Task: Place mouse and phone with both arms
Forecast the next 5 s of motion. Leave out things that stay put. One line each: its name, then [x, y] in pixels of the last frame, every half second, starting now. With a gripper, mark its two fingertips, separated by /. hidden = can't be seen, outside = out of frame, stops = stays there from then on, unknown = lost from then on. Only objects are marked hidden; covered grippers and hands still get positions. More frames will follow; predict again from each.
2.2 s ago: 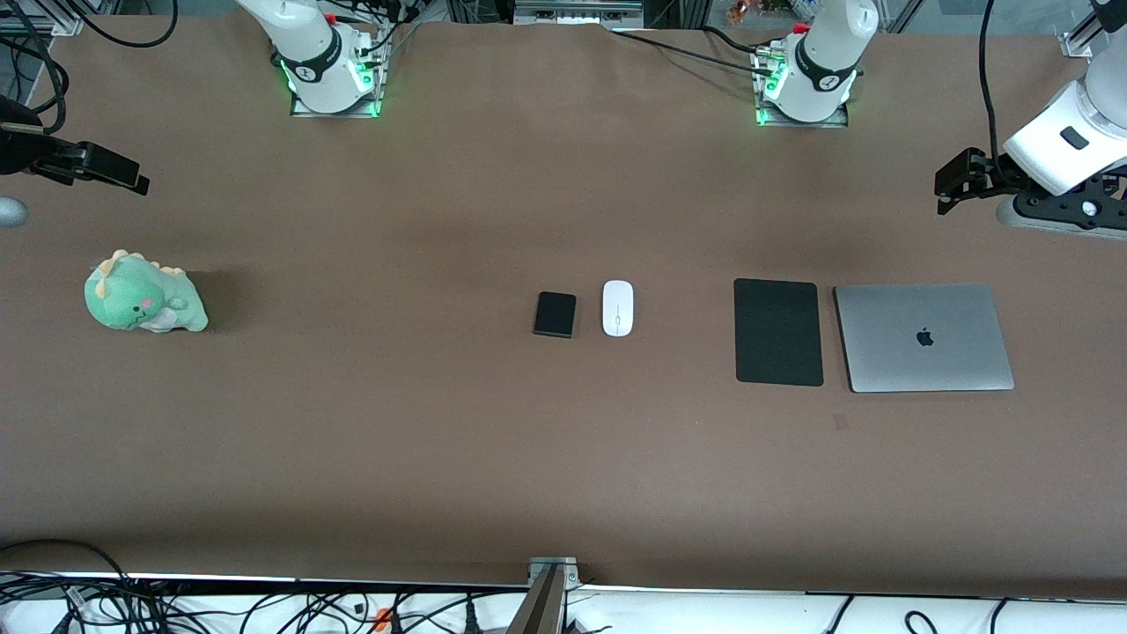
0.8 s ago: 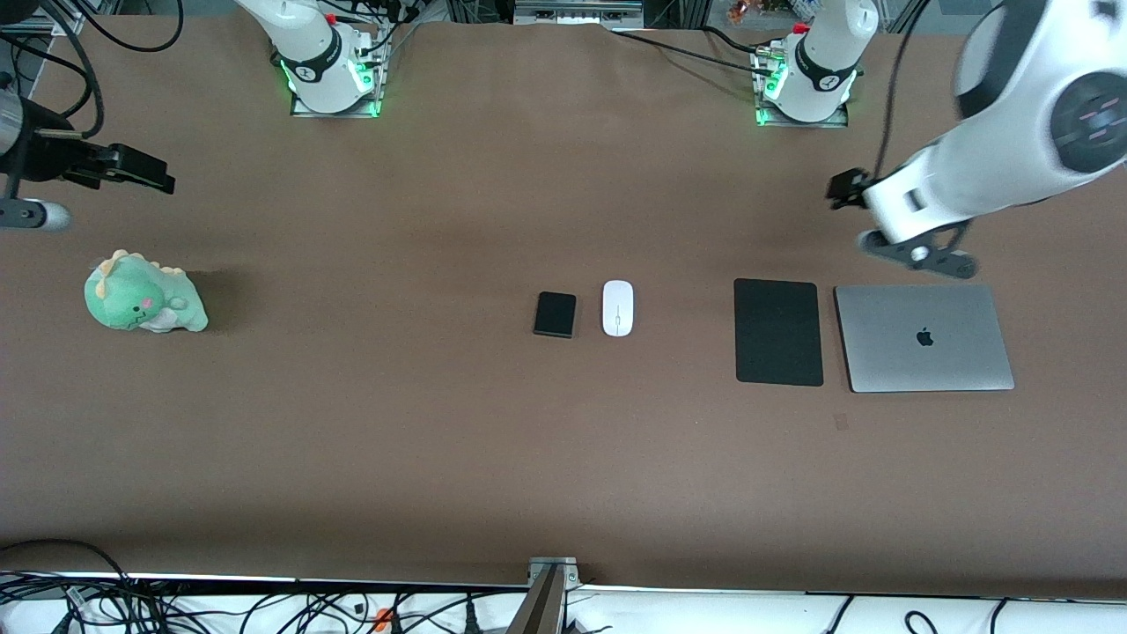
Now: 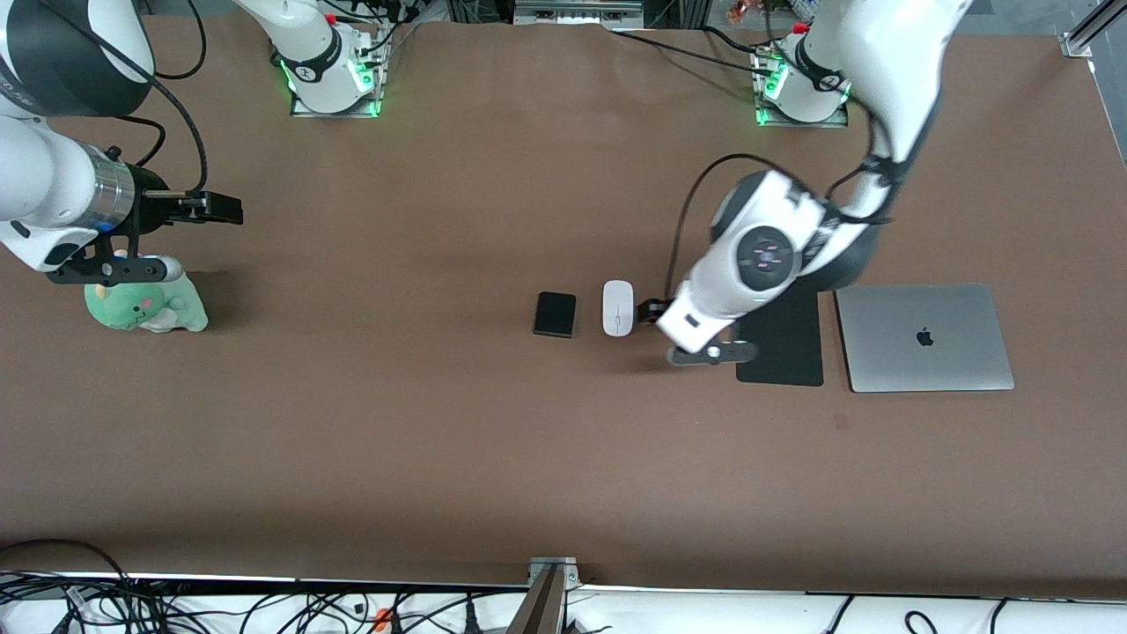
white computer mouse: [618, 308] hidden hidden hidden hidden hidden hidden hidden [791, 333] stops
robot's left gripper: [650, 319]/[700, 317] [600, 312]/[646, 309] [590, 309]/[634, 306] [597, 312]/[640, 310] [610, 318]/[639, 317] [711, 314]/[743, 311] [770, 321]/[800, 329] [766, 326]/[809, 342] [794, 317]/[846, 333] [875, 263]/[947, 274] [913, 227]/[994, 233]
robot's right gripper: [174, 218]/[237, 218] [177, 236]/[242, 234] [254, 274]/[314, 275] [303, 295]/[358, 300] [368, 302]/[419, 316] [423, 303]/[472, 318] [495, 299]/[541, 314] [515, 323]/[563, 327] [528, 325]/[573, 326] stops

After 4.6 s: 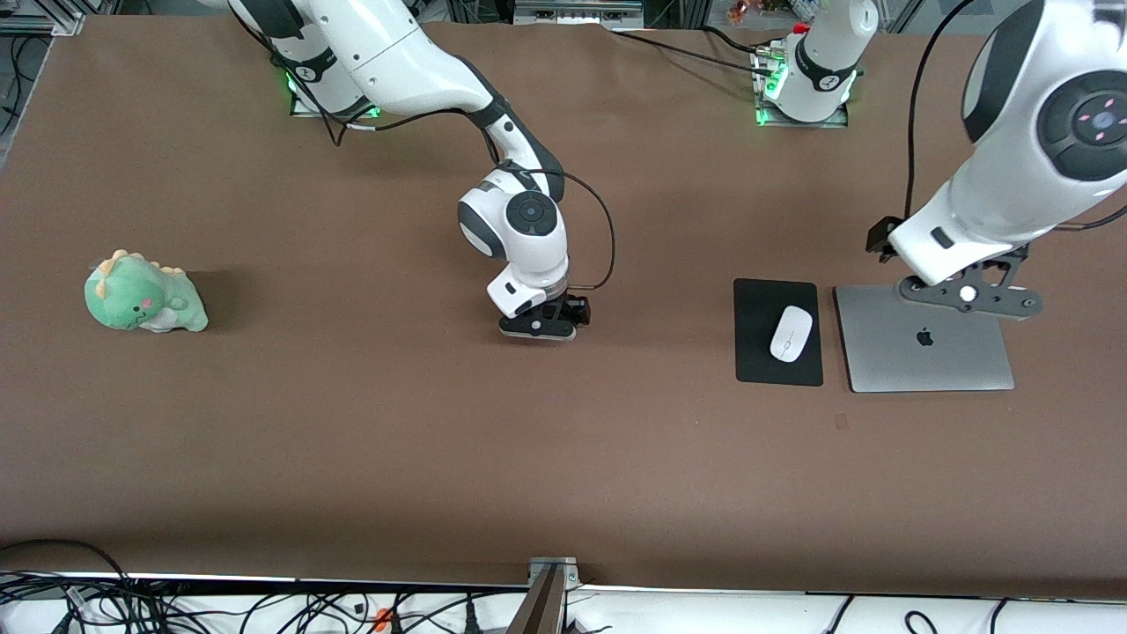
small black phone: [555, 315] [555, 315] [555, 315] [555, 315] [548, 320] [463, 345] [362, 359] [276, 345] [231, 323] [241, 322] [252, 322]
robot's left gripper: [886, 255]/[961, 265] [913, 221]/[994, 228] [962, 192]/[1042, 193] [937, 256]/[1013, 260] [938, 230]/[1013, 233] [938, 226]/[1012, 229] [934, 226]/[1008, 229] [935, 224]/[1009, 227] [936, 227]/[1010, 229] [928, 232]/[1000, 236] [927, 232]/[1001, 236]
robot's right gripper: [527, 325]/[572, 329] [531, 323]/[574, 327] [530, 323]/[574, 327] [536, 325]/[572, 328] [527, 331]/[564, 333] [452, 352]/[494, 348] [335, 358]/[378, 351] [255, 344]/[296, 343] [218, 331]/[257, 331] [229, 330]/[267, 332] [242, 332]/[280, 332]

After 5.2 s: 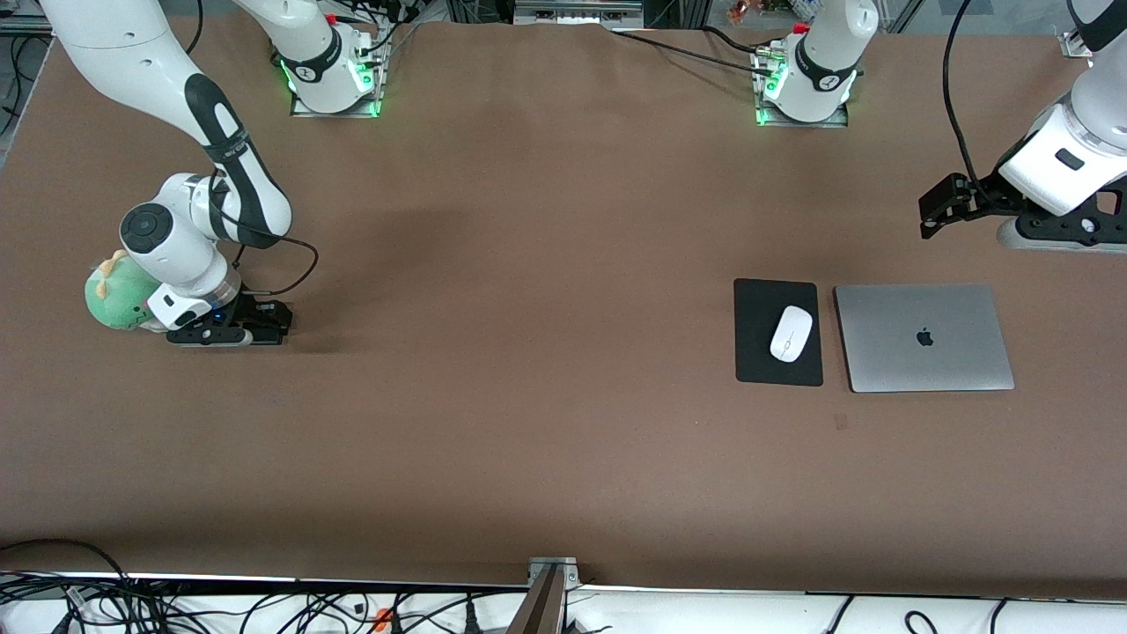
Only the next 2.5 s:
robot's right gripper: [237, 331]/[282, 331] [226, 328]/[272, 327] [148, 287]/[204, 281] [58, 223]/[131, 219] [33, 192]/[111, 190] [24, 187]/[101, 187]

